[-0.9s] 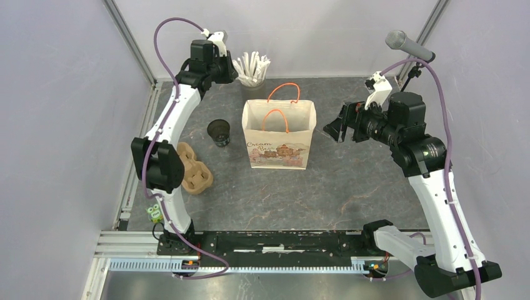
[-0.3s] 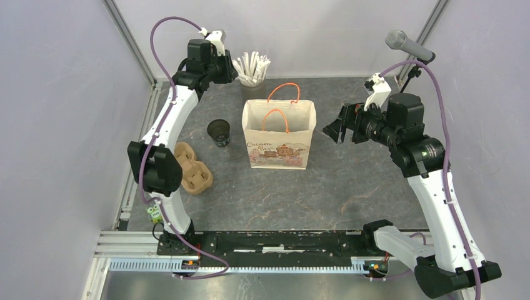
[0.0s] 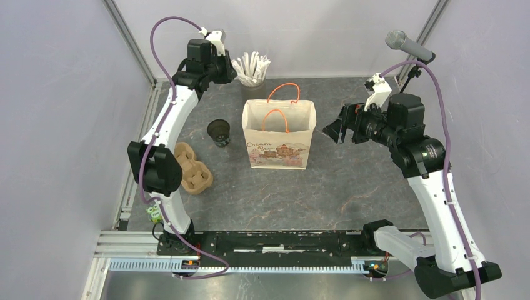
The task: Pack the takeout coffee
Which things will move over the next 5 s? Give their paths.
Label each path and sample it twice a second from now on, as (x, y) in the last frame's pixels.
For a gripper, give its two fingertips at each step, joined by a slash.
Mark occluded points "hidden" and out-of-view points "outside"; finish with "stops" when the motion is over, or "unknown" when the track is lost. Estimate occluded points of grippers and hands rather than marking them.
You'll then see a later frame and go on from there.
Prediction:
white wrapped straw: (245, 79) (245, 79) (245, 79) (247, 80) (246, 80) (244, 77) (237, 62) (243, 81) (251, 105) (263, 130) (264, 128)
robot's left gripper: (234, 74)/(237, 74) (233, 74)/(238, 74) (236, 72)/(240, 72) (237, 76)/(242, 76) (235, 71)/(240, 71) (235, 69)/(235, 69) (223, 56)/(223, 56) (216, 77)/(216, 77) (245, 95)/(245, 95) (250, 89)/(259, 88) (234, 77)/(245, 75)

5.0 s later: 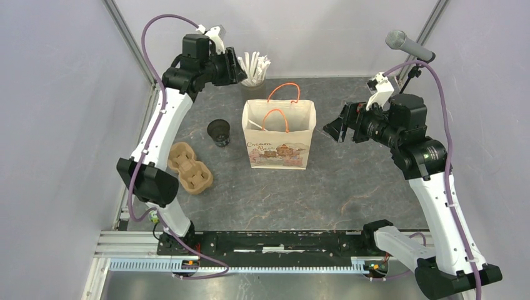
white wrapped straw: (245, 76) (245, 76) (245, 78) (244, 79) (240, 78) (237, 77) (232, 77) (244, 93) (265, 109) (276, 120) (268, 132)
robot's left gripper: (234, 77)/(245, 76) (237, 83)/(244, 81) (235, 77)/(241, 76) (239, 77)/(239, 77) (233, 73)/(233, 73) (225, 68)/(225, 68) (205, 56)/(205, 56) (217, 79)/(217, 79) (245, 99)/(245, 99) (260, 103)/(262, 102) (239, 87)/(258, 83)

